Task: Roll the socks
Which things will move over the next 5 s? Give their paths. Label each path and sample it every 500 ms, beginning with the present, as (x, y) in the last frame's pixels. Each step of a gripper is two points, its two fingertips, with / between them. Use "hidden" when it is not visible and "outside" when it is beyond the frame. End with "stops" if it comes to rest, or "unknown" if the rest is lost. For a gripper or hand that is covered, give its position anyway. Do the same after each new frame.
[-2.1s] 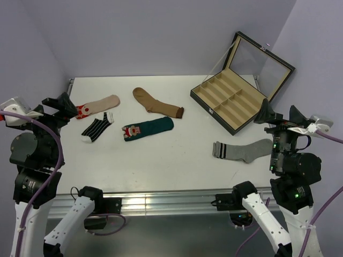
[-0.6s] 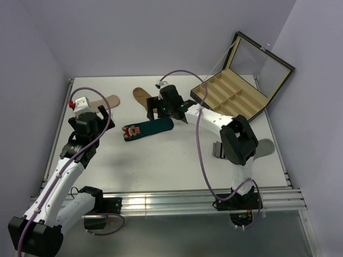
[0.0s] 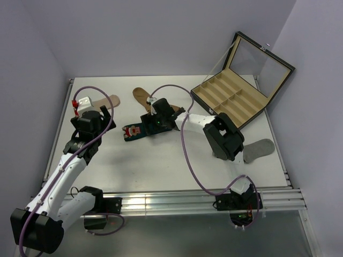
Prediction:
dark green reindeer sock: (148, 129) (171, 131) (178, 131) (178, 131) (184, 131) (181, 134) (178, 137) (175, 140) (173, 140) (172, 139) (170, 138)
robot's right gripper: (145, 133)/(159, 128) (168, 136)/(182, 129) (163, 116)/(173, 114) (150, 134)/(157, 129) (157, 151)/(163, 145) (158, 137)/(166, 131) (158, 140)/(165, 136) (150, 155)/(155, 148) (156, 137)/(164, 130) (165, 137)/(174, 133) (163, 134)/(171, 128)

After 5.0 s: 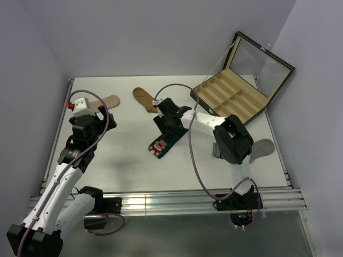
robot's left gripper: (93, 122)/(111, 115) (90, 122)/(108, 114) (90, 123)/(108, 114) (91, 123)/(109, 115) (91, 123)/(109, 115) (91, 123)/(110, 115) (93, 123)/(111, 115) (110, 127)/(126, 119) (129, 141)/(142, 131) (140, 149)/(150, 141) (148, 144)/(149, 143)
robot's right gripper: (163, 134)/(171, 128) (155, 153)/(162, 144) (155, 158)/(161, 149) (156, 159)/(160, 151) (155, 159)/(159, 152) (155, 156)/(158, 151) (155, 153)/(155, 153) (154, 151)/(154, 151) stops

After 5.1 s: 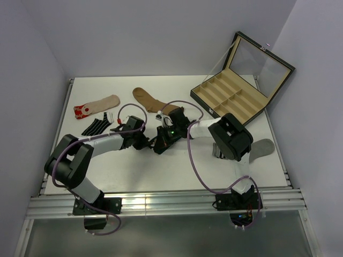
dark green reindeer sock: (171, 135) (171, 135) (171, 135) (172, 134) (173, 133) (176, 131) (177, 130) stops
robot's left gripper: (148, 144)/(149, 143) (149, 141)/(149, 141) (148, 143)/(148, 143) (149, 142)/(149, 142) (148, 142)/(149, 141) (144, 140)/(150, 134) (148, 144)/(152, 139) (153, 144)/(156, 140) (155, 141)/(158, 137) (160, 138)/(161, 137) (160, 138)/(162, 136)
robot's right gripper: (155, 149)/(155, 149) (153, 152)/(159, 147) (152, 153)/(158, 146) (153, 152)/(157, 148) (156, 148)/(156, 148) (161, 145)/(162, 145) (164, 144)/(165, 144) (164, 144)/(165, 144) (164, 144)/(165, 144) (163, 142)/(167, 143) (168, 135)/(172, 134)

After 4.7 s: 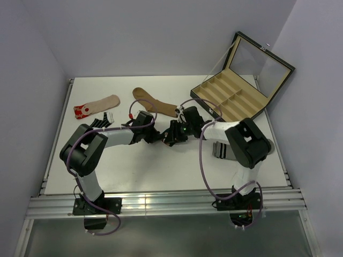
robot's left gripper: (160, 138)/(161, 137) (160, 138)/(162, 136) (160, 138)/(162, 137) (159, 138)/(161, 137) (159, 138)/(160, 137) (158, 137)/(160, 136) (153, 140)/(158, 135) (152, 142)/(158, 136) (156, 140)/(159, 137) stops

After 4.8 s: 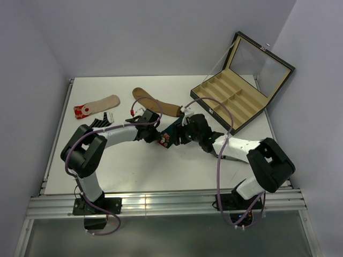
robot's right gripper: (169, 138)/(178, 135) (160, 148)/(167, 141) (162, 148)/(167, 142) (164, 143)/(164, 143) (167, 144)/(167, 144) (168, 144)/(168, 144) (168, 144)/(169, 144) (166, 138)/(171, 135) (164, 143)/(170, 138) (165, 143)/(170, 139) (167, 144)/(168, 144)

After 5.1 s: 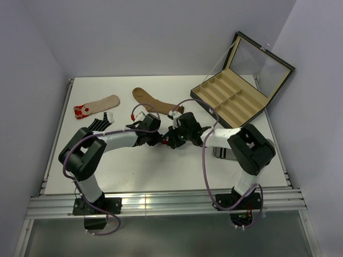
robot's left gripper: (159, 140)/(161, 138) (158, 140)/(163, 135) (161, 140)/(167, 134) (164, 140)/(168, 137) (168, 139)/(170, 137) (168, 139)/(170, 137) (168, 138)/(170, 137) (166, 138)/(168, 136) (156, 140)/(163, 135) (156, 141)/(163, 135) (160, 141)/(167, 136)
robot's right gripper: (169, 144)/(169, 143) (173, 143)/(174, 143) (174, 143)/(174, 143) (174, 143)/(175, 143) (176, 139)/(181, 138) (172, 145)/(178, 142) (172, 143)/(179, 139) (171, 144)/(177, 140) (167, 143)/(167, 143) (172, 144)/(172, 144) (174, 145)/(174, 145)

